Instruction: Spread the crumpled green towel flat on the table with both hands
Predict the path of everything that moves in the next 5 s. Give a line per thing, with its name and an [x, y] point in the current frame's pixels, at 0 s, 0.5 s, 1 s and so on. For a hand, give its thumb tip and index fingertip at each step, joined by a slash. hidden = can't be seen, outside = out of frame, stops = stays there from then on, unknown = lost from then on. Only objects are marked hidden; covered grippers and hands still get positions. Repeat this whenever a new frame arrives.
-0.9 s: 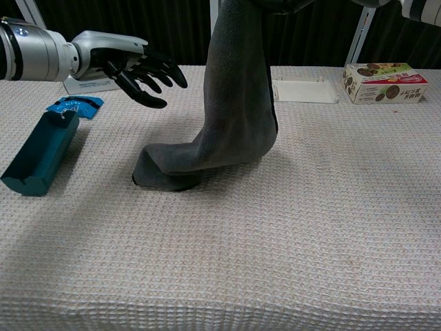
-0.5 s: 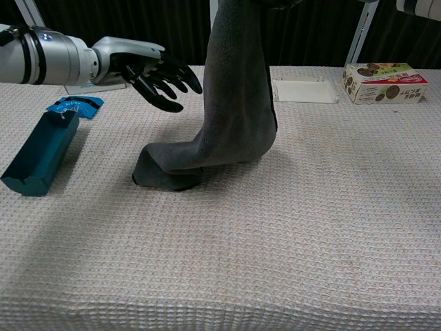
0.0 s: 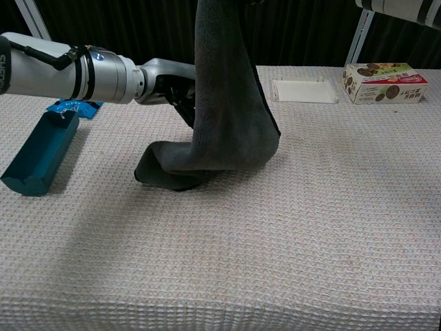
green and grey towel: [222, 108] [227, 110] [218, 96] [197, 55] [192, 57] [207, 110] [209, 145] [215, 157] stops
left robot hand: [205, 134]/[225, 116] [206, 137]/[221, 125] [182, 95]/[191, 85] outside [127, 46]/[124, 30] [124, 121]/[137, 98] [96, 192]/[137, 128] [119, 145]/[149, 108] [149, 150]/[170, 125] [171, 170]/[186, 152] [173, 177]/[186, 160]
right robot hand: outside outside outside outside [303, 2]/[298, 0] [306, 62]/[299, 55] [319, 124]/[310, 119] [331, 163]/[322, 160] [330, 165]/[321, 162] [326, 161]/[318, 158] [327, 159]/[319, 156]

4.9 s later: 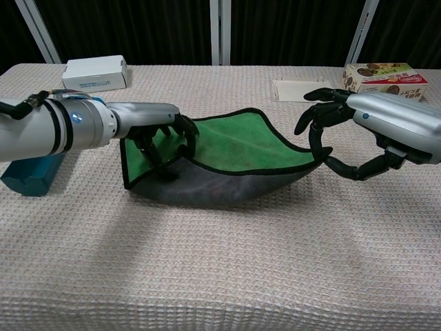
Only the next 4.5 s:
green and grey towel: [216, 159] [216, 160] [215, 163] [215, 170] [219, 183] [222, 188] stops
left robot hand: [175, 176]/[188, 158] [166, 181]/[177, 168] [146, 187]/[154, 178] [119, 210]/[125, 202] [119, 244]/[127, 237] [113, 256]/[144, 225] [76, 203]/[110, 160] [35, 150]/[65, 101] [24, 152]/[57, 103] outside
right robot hand: [326, 160]/[318, 157] [331, 157]/[322, 154] [332, 162]/[323, 159] [332, 182]/[322, 177] [338, 210]/[329, 206] [357, 243]/[301, 190] [335, 186]/[287, 153] [295, 123]/[269, 122] [282, 126]/[262, 125] [319, 108]/[301, 81]

